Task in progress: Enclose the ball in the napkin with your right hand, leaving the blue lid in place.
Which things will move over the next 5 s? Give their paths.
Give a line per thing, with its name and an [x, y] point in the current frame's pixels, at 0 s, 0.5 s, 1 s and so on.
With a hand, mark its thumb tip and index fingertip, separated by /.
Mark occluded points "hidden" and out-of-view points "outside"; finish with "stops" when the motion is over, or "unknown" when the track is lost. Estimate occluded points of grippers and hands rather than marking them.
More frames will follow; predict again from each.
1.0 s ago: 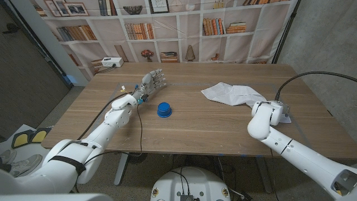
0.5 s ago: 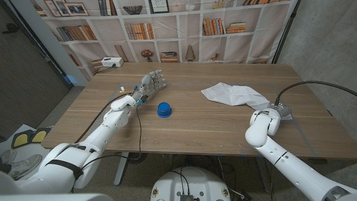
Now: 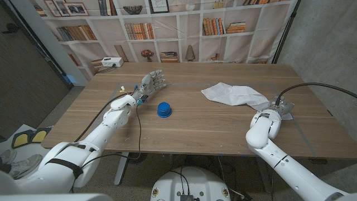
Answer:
white napkin: [240, 97] [240, 97] [241, 97] [241, 98] [240, 97] [239, 97] [237, 95] [234, 90] [231, 87] [227, 88] [223, 90]
right hand: [272, 105]/[283, 99] [272, 102]/[283, 92] [273, 106]/[283, 98] [273, 106]/[281, 102] [272, 106]/[279, 101] [271, 105]/[277, 101] [269, 98]/[275, 94] [263, 80]/[269, 76] [251, 67]/[256, 63] [238, 68]/[241, 63] [228, 74]/[230, 69]

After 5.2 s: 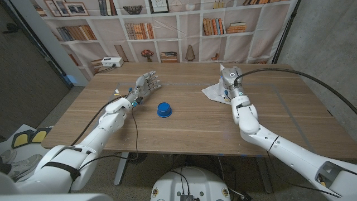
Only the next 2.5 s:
left hand: [148, 75]/[155, 72] [147, 75]/[154, 72] [146, 75]/[154, 72] [145, 75]/[153, 71] [142, 73]/[151, 70] [138, 72]/[146, 68]
right hand: [224, 77]/[225, 71] [220, 77]/[221, 70] [221, 74]/[223, 67] [226, 71]/[226, 65] [232, 72]/[229, 65] [239, 78]/[237, 65]

